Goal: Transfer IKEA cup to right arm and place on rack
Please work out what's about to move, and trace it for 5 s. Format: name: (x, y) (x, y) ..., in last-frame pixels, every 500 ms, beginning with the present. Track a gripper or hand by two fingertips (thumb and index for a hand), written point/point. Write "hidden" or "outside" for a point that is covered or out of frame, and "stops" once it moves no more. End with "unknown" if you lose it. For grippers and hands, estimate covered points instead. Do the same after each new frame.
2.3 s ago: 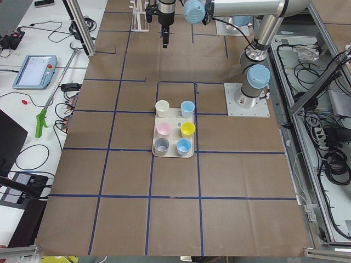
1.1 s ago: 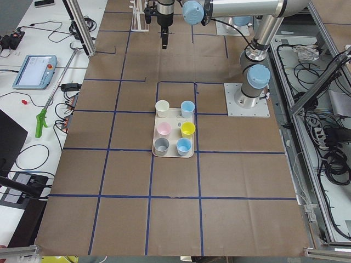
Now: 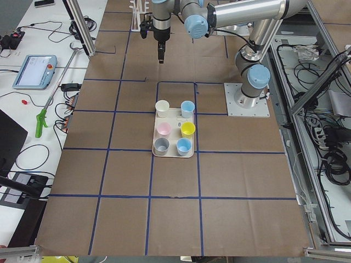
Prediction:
cream cup: (162, 108) (162, 108) (162, 108) (162, 108) (162, 108) (162, 108) (162, 105) (161, 95) (156, 80) (148, 66) (148, 51)
human hand: outside outside outside outside outside (10, 5)/(13, 8) (12, 18)/(15, 18) (13, 30)/(17, 28) (12, 32)/(16, 31) (8, 36)/(13, 35) outside
robot's left gripper: (162, 63)/(162, 51) (163, 86)/(164, 73) (165, 102)/(166, 89) (160, 105)/(161, 93) (161, 108)/(162, 96) (165, 108)/(165, 98) (167, 103)/(167, 102) (163, 90)/(163, 90) (158, 71)/(158, 71) (146, 55)/(146, 55) (142, 35)/(142, 34)

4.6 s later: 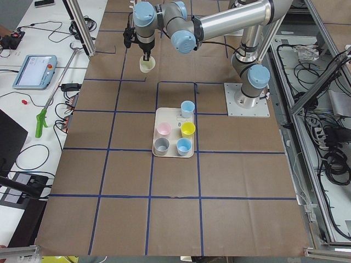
cream cup: (147, 64) (148, 50) (148, 35) (149, 28) (151, 28) stops
robot's left gripper: (145, 53)/(145, 53) (142, 32)/(143, 32) (152, 25)/(152, 25) (155, 23)/(155, 22) stops
robot's right gripper: outside outside outside outside outside outside/(158, 1) outside/(159, 11) (152, 8)/(160, 19) (151, 13)/(160, 23) (150, 17)/(160, 26) (151, 21)/(160, 29)

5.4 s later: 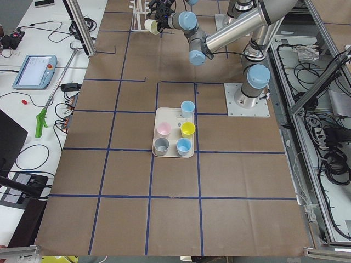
cream cup: (152, 26) (152, 26) (152, 26) (152, 26) (152, 26) (152, 26) (153, 26) (153, 26) (150, 22) (147, 17) (144, 12)
robot's left gripper: (157, 22)/(158, 22) (157, 22)/(158, 21) (157, 22)/(158, 21) (157, 22)/(158, 21) (158, 21)/(158, 21) (158, 21)/(158, 21) (158, 21)/(158, 21) (157, 23)/(158, 20) (156, 26)/(161, 14) (158, 32)/(163, 18) (168, 43)/(169, 28)
robot's right gripper: (149, 19)/(158, 28) (149, 20)/(158, 29) (147, 21)/(157, 30) (146, 22)/(155, 31) (146, 23)/(155, 31) (147, 25)/(154, 32) (147, 25)/(154, 31) (147, 25)/(154, 31) (147, 25)/(154, 31) (146, 24)/(153, 30) (139, 13)/(145, 19)

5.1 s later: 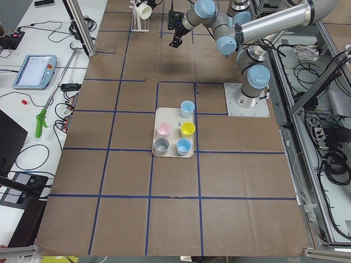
cream cup: (143, 10) hidden hidden hidden hidden (126, 1) (127, 1) (128, 1) (129, 2) (129, 3) (130, 6)
robot's left gripper: (170, 45)/(170, 30) (178, 52)/(175, 38) (182, 53)/(179, 41) (181, 51)/(179, 40) (177, 47)/(175, 36) (172, 46)/(171, 35) (172, 49)/(172, 38) (176, 71)/(176, 59) (190, 88)/(189, 74) (195, 93)/(193, 80) (193, 103)/(191, 90)
robot's right gripper: (138, 9)/(144, 16) outside/(136, 1) outside outside outside outside outside outside outside (125, 1)/outside (126, 3)/outside

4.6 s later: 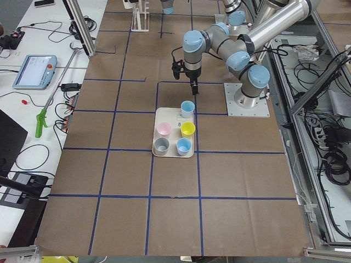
cream cup: (129, 3) (130, 6) (131, 10) stops
light blue cup: (188, 109) (188, 109) (188, 109) (186, 107) (184, 104) (181, 100) (174, 93) (158, 78) (142, 63) (135, 51) (139, 42)
robot's left gripper: (194, 94)/(192, 81) (193, 104)/(191, 91) (192, 108)/(190, 95) (192, 110)/(190, 98) (191, 108)/(190, 105) (183, 100)/(183, 100) (174, 76)/(174, 75) (157, 62)/(157, 61) (140, 54)/(140, 54) (135, 41)/(135, 41) (145, 34)/(145, 34)
robot's right gripper: (125, 1)/outside (127, 4)/outside (127, 5)/outside (127, 2)/outside outside outside outside outside outside/(138, 9) (138, 4)/(144, 15) (140, 6)/(146, 17)

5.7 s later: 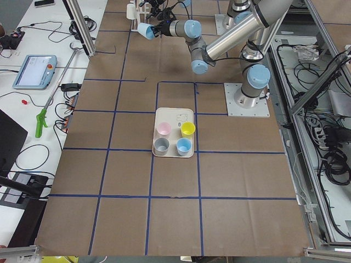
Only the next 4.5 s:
robot's left gripper: (152, 29)/(152, 28) (153, 27)/(153, 27) (152, 25)/(152, 25) (152, 24)/(153, 24) (152, 24)/(153, 24) (152, 24)/(153, 24) (153, 24)/(153, 24) (153, 24)/(153, 24) (152, 25)/(153, 23) (150, 29)/(159, 19)
robot's right gripper: (141, 8)/(147, 19) (142, 11)/(149, 23) (143, 18)/(150, 28) (143, 19)/(150, 30) (143, 20)/(150, 30) (142, 21)/(149, 31) (142, 22)/(149, 32) stops

